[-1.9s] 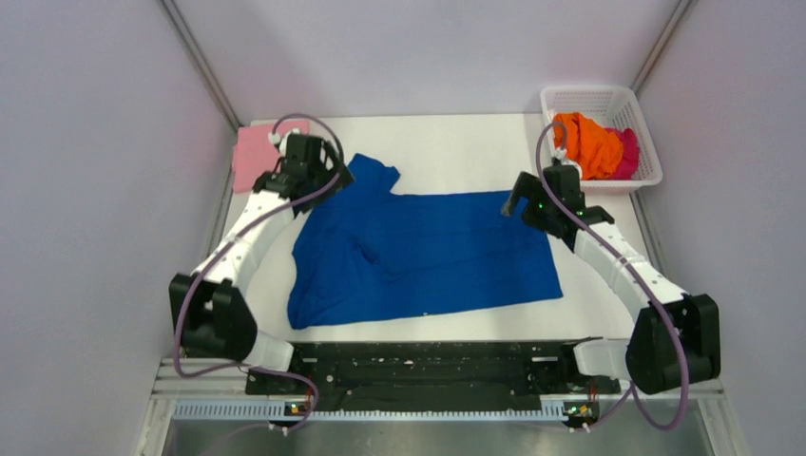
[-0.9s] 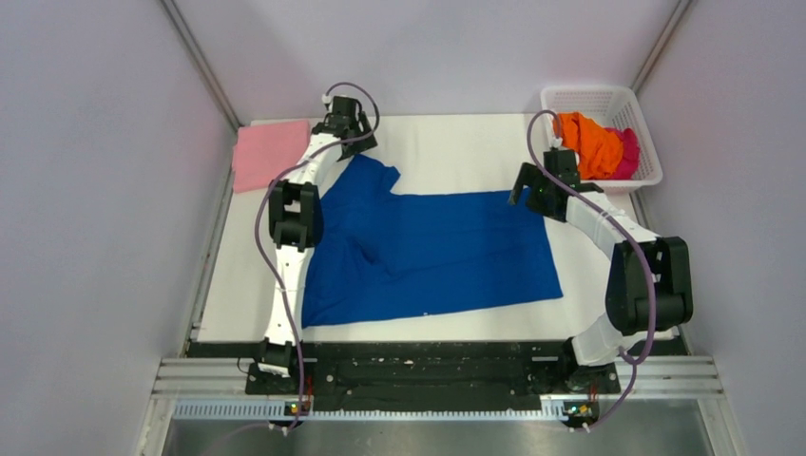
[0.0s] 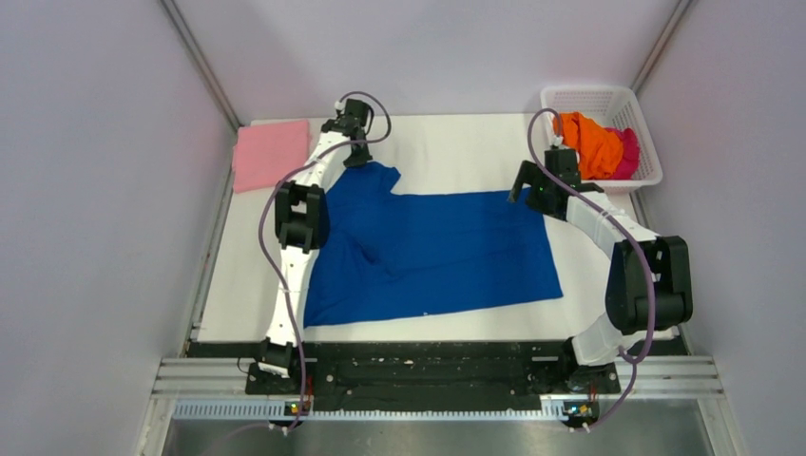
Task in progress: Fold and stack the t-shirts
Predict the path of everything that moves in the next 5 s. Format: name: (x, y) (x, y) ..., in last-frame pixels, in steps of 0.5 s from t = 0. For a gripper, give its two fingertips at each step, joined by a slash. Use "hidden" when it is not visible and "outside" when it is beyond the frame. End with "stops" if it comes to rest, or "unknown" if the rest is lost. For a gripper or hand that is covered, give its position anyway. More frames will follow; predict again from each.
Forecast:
blue t-shirt: (417, 252) (417, 252) (418, 252) (419, 253) (421, 253) (427, 256) (436, 261) (435, 264) (435, 265) (433, 266) (423, 261)
robot's left gripper: (358, 168)/(358, 168) (357, 175)/(357, 175) (366, 179)/(366, 179) (370, 187)/(370, 187) (364, 190)/(364, 190) (352, 207)/(352, 207) (358, 257)/(358, 257) (345, 309)/(361, 301) (327, 292)/(358, 274) (324, 263)/(339, 249) (322, 241)/(322, 241)
robot's right gripper: (513, 198)/(545, 209) (514, 189)/(546, 199) (515, 181)/(538, 186) (519, 186)/(536, 189) (530, 191)/(531, 191) (534, 175)/(534, 175) (535, 176)/(536, 176) (539, 193)/(541, 194) (546, 187)/(578, 200) (509, 200)/(541, 207) (501, 209)/(532, 215)

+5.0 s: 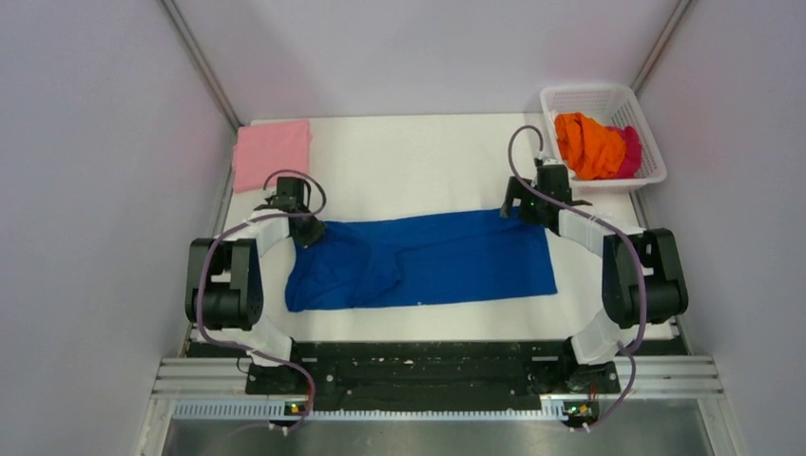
blue t-shirt: (423, 261) (418, 266) (432, 253) (445, 240) (449, 223) (443, 213) (440, 207) stops
robot's left gripper: (322, 239)/(322, 239) (313, 210)/(317, 207) (349, 246)/(376, 228) (375, 235)/(399, 214) (419, 149)/(433, 126) (407, 134)/(425, 114) (395, 223)/(423, 213) (396, 293)/(422, 284) (401, 301)/(420, 296) (411, 300)/(417, 298) (413, 301)/(413, 301)
robot's right gripper: (502, 211)/(533, 217) (513, 239)/(546, 247) (478, 225)/(510, 224) (468, 247)/(500, 245) (440, 285)/(465, 274) (443, 261)/(473, 250) (466, 265)/(484, 259) (473, 268)/(482, 265) (474, 263)/(475, 263) (465, 271)/(466, 271) (451, 271)/(476, 265)

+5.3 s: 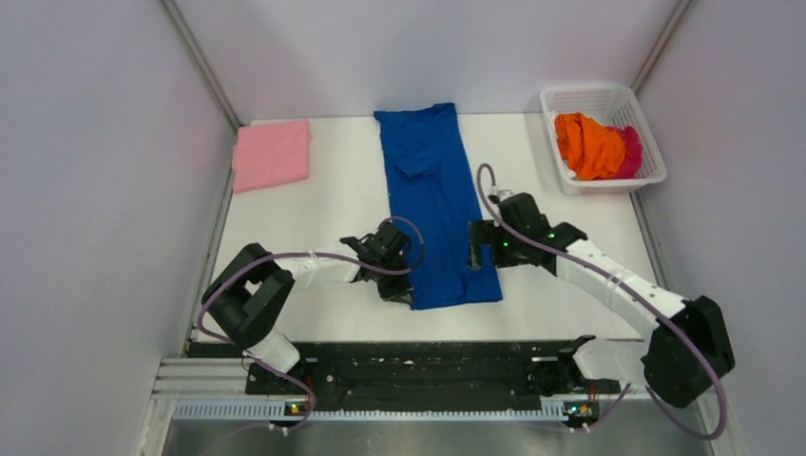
blue t-shirt: (436, 208) (434, 206) (433, 203) (430, 192) (425, 174) (423, 173) (423, 173) (423, 173) (423, 180) (423, 209) (421, 197)
robot's left gripper: (413, 302)/(413, 302) (412, 307)/(412, 307) (416, 306)/(416, 306) (413, 244)/(413, 244) (394, 189)/(394, 189) (377, 187)/(398, 169) (376, 242)/(396, 227) (388, 238)/(397, 232) (390, 239)/(390, 239) (381, 254)/(381, 254) (378, 167)/(378, 167)
robot's right gripper: (469, 262)/(503, 258) (492, 299)/(507, 300) (487, 290)/(488, 290) (465, 221)/(466, 221) (462, 177)/(463, 177) (450, 167)/(473, 172) (464, 227)/(481, 230) (462, 226)/(473, 228) (467, 233)/(468, 233) (469, 252)/(470, 252) (462, 169)/(462, 169)

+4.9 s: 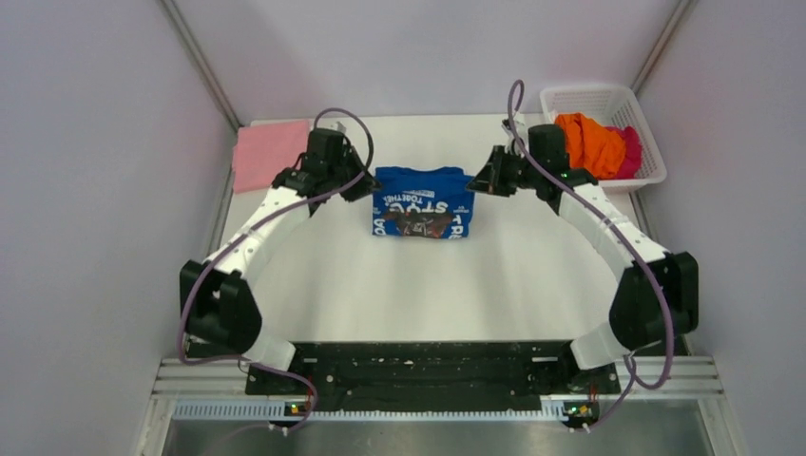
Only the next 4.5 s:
blue t-shirt: (423, 203) (417, 181) (417, 178) (417, 178) (383, 166) (345, 153) (314, 138) (284, 135) (272, 149) (271, 147)
robot's left gripper: (380, 186)/(380, 186) (381, 148)/(381, 148) (371, 166)/(393, 149) (380, 180)/(401, 171) (406, 184)/(406, 184) (332, 156)/(332, 156) (297, 114)/(297, 114) (264, 117)/(264, 117) (227, 147)/(258, 135) (280, 201)/(309, 182)
robot's right gripper: (467, 186)/(468, 186) (460, 157)/(460, 157) (461, 151)/(481, 160) (476, 155)/(502, 162) (484, 160)/(513, 165) (498, 157)/(530, 160) (504, 160)/(538, 162) (507, 162)/(542, 165) (513, 164)/(548, 169) (534, 216)/(570, 228)

